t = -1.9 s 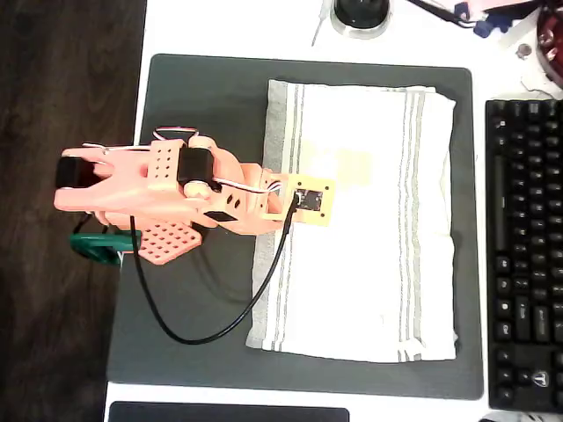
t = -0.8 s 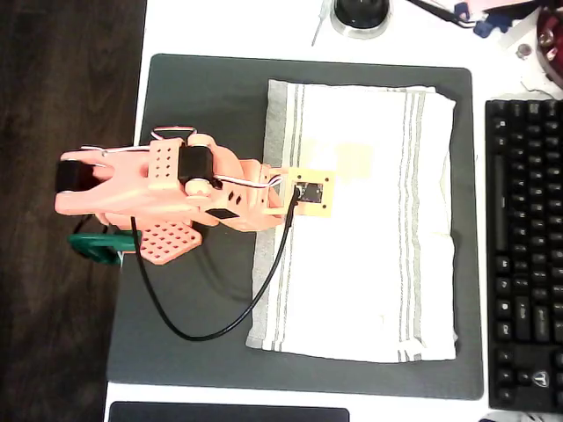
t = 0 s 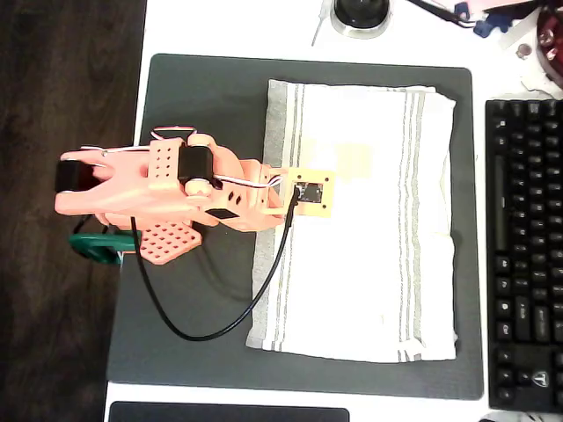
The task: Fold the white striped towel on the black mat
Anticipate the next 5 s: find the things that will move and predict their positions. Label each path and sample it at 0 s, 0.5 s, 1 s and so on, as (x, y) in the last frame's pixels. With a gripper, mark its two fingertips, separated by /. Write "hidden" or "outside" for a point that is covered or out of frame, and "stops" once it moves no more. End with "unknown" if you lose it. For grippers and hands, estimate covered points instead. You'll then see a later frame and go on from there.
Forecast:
white striped towel: (355, 222) (355, 222) (355, 222) (355, 222) (355, 222) (355, 222) (355, 222) (355, 222) (355, 222) (357, 236) (360, 257)
pink robot gripper: (292, 195)/(291, 201) (292, 195)/(291, 201) (292, 194)/(291, 201) (293, 193)/(292, 200) (298, 187)/(297, 193) (341, 140)/(338, 147) (374, 96)/(359, 106) (388, 82)/(364, 95) (370, 86)/(360, 94) (383, 134)/(379, 140) (410, 198)/(405, 204)

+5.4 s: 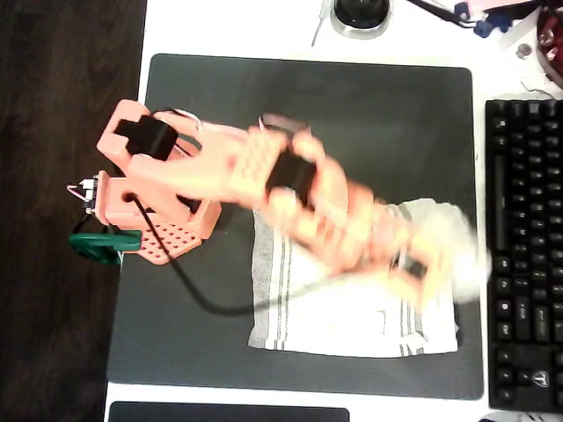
white striped towel: (362, 274) (359, 276) (356, 277) (354, 279) (354, 279) (350, 279) (345, 280) (339, 280) (378, 286) (365, 289) (318, 297)
pink robot gripper: (433, 252)/(428, 259) (391, 245)/(382, 255) (349, 238)/(336, 251) (311, 236)/(293, 252) (289, 258)/(264, 275) (282, 268)/(259, 283) (287, 268)/(271, 279) (291, 269)/(283, 275) (338, 270)/(332, 275) (311, 276)/(305, 280) (255, 276)/(249, 280)

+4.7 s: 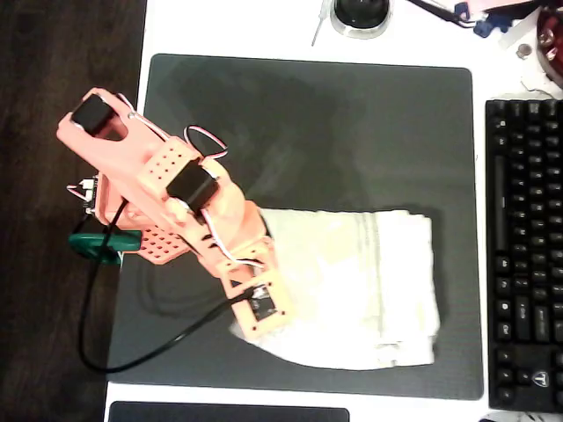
white striped towel: (339, 288) (304, 303) (316, 304) (330, 312) (344, 321) (359, 330) stops
pink robot gripper: (273, 279)/(267, 283) (243, 273)/(237, 278) (282, 272)/(275, 277) (325, 278)/(307, 290) (370, 286)/(337, 306) (414, 295)/(366, 323) (393, 276)/(360, 302) (376, 268)/(363, 282) (385, 275)/(380, 282) (403, 284)/(396, 291) (408, 282)/(402, 288)

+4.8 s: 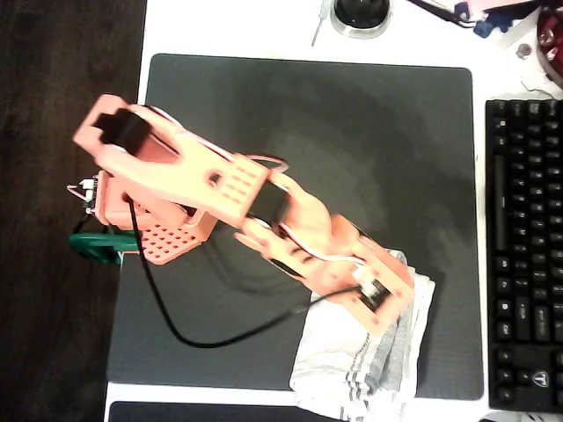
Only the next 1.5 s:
pink robot gripper: (413, 289)/(406, 296) (400, 270)/(395, 276) (402, 299)/(397, 306) (409, 340)/(403, 347)

